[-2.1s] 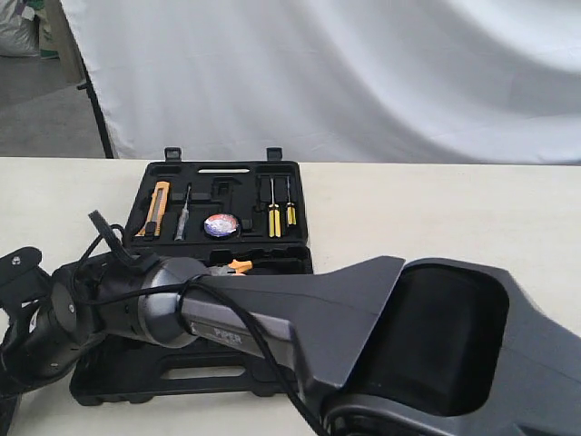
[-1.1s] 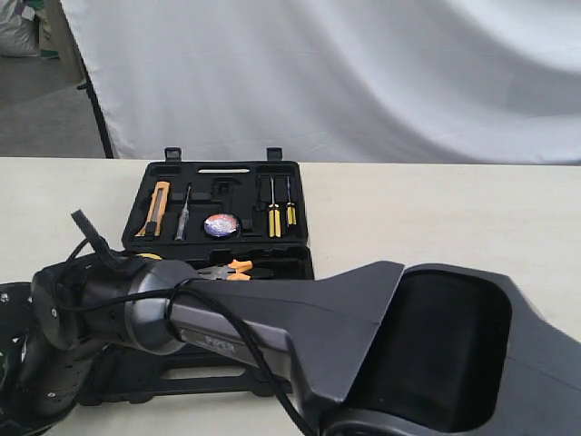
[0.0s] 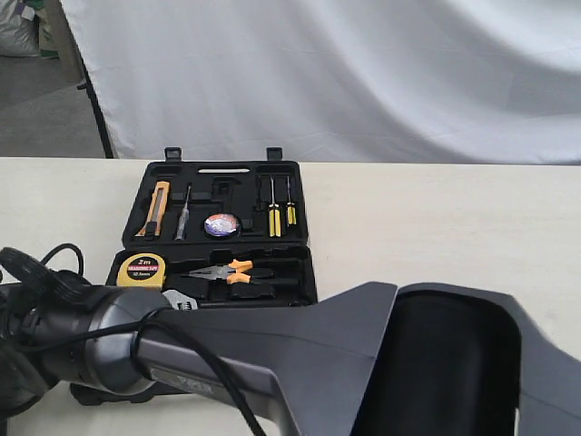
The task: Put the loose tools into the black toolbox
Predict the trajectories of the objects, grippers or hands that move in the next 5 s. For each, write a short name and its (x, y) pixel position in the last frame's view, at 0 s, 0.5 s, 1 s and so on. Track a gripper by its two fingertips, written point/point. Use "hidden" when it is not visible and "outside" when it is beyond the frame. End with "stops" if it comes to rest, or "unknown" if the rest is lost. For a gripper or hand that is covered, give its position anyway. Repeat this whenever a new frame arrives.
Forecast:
claw hammer with black handle: hidden hidden hidden hidden hidden (218, 434) (214, 434) (208, 434) hidden hidden (191, 345)
robot's right gripper: outside outside outside outside outside outside outside outside outside/(119, 384) outside (72, 407)/(76, 386)

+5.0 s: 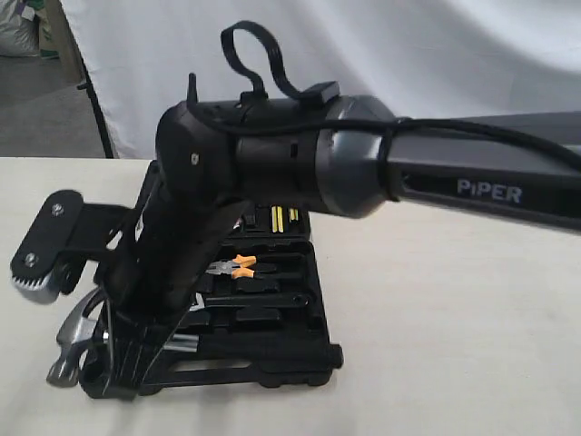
claw hammer with black handle: (191, 345) (197, 344) (201, 336) (204, 329) (213, 333) (216, 348) (216, 347) (218, 353) stops
open black toolbox: (211, 278) (211, 278) (212, 278) (214, 279) (220, 285) (224, 292) stops
robot's right gripper: (74, 393)/(79, 373) (92, 388)/(94, 373) (101, 366)/(103, 351) (104, 371)/(106, 356) (113, 377)/(114, 362) (111, 393)/(117, 335) (107, 346)/(107, 345) (141, 368)/(141, 368) (129, 375)/(130, 375) (143, 376)/(143, 376) (190, 269)/(191, 268)

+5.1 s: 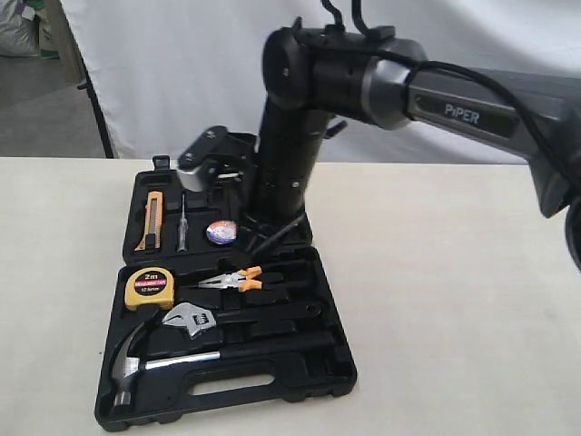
robot's right gripper: (214, 270)/(214, 270) (336, 279)/(336, 279) (399, 364)/(399, 363) (468, 407)/(469, 407) (479, 402)/(480, 401) (491, 389)/(491, 388) outside outside outside stops

